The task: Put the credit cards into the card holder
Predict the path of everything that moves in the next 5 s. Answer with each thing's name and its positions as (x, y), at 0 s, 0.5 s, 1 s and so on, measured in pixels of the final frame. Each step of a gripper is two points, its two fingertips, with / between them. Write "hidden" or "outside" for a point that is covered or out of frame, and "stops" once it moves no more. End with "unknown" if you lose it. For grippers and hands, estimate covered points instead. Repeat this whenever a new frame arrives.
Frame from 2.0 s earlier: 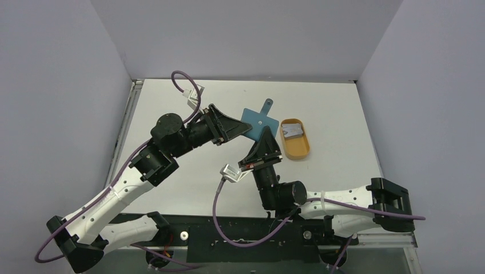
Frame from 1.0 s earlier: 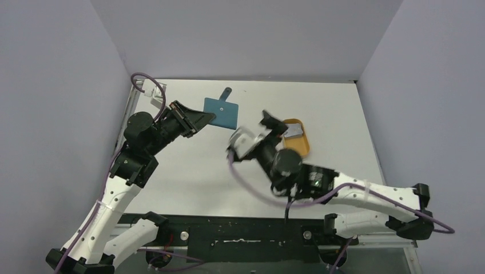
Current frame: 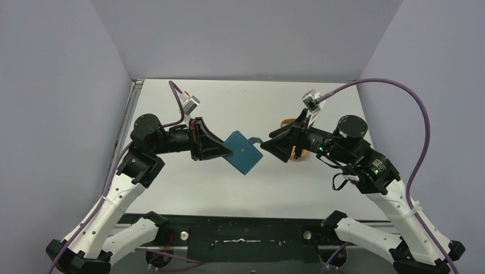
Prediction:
robot's right gripper: (262, 143)/(270, 133) (263, 138)/(266, 135) (262, 138)/(263, 137) (252, 156)/(258, 147) (261, 149)/(268, 140) (256, 147)/(259, 144) (255, 144)/(256, 143) (249, 145)/(250, 144) (245, 147)/(247, 146) (243, 149)/(245, 148) (242, 150)/(243, 149)

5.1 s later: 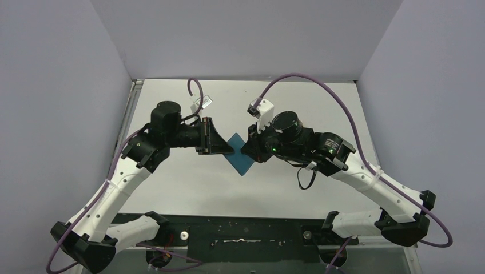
teal card holder: (239, 154) (240, 152) (241, 149) (235, 161) (236, 170) (239, 168) (239, 162) (243, 154) (246, 148) (244, 144) (238, 145)
robot's left gripper: (233, 150)/(234, 150) (234, 149)/(235, 149) (236, 145)/(237, 144) (228, 154)/(230, 154) (231, 168)/(232, 168) (231, 163)/(231, 165) (231, 160)/(231, 162) (234, 153)/(233, 158) (242, 152)/(240, 155) (242, 151)/(242, 152) (233, 147)/(233, 147)
robot's right gripper: (241, 150)/(243, 149) (240, 150)/(242, 149) (240, 147)/(242, 146) (236, 164)/(255, 150) (258, 163)/(278, 152) (248, 173)/(260, 165) (245, 169)/(247, 167) (250, 167)/(251, 164) (250, 157)/(252, 155) (249, 156)/(251, 154) (270, 166)/(286, 155)

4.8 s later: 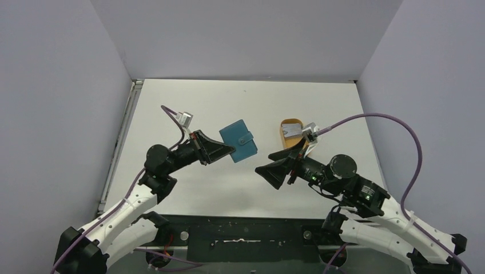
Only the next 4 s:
teal card holder: (238, 141) (239, 154) (246, 157) (251, 153) (249, 155) stops
robot's left gripper: (235, 147)/(235, 147) (235, 157)/(236, 157) (242, 157)/(244, 156) (248, 155)/(249, 154) (240, 161)/(244, 160) (229, 159)/(239, 157) (234, 163)/(245, 163) (237, 162)/(248, 161) (221, 152)/(241, 152)
robot's right gripper: (256, 168)/(269, 155) (290, 166)/(313, 161) (292, 169)/(316, 165) (290, 170)/(314, 166) (291, 170)/(315, 167) (292, 171)/(316, 167) (292, 171)/(316, 168) (292, 172)/(316, 169) (294, 170)/(320, 168)

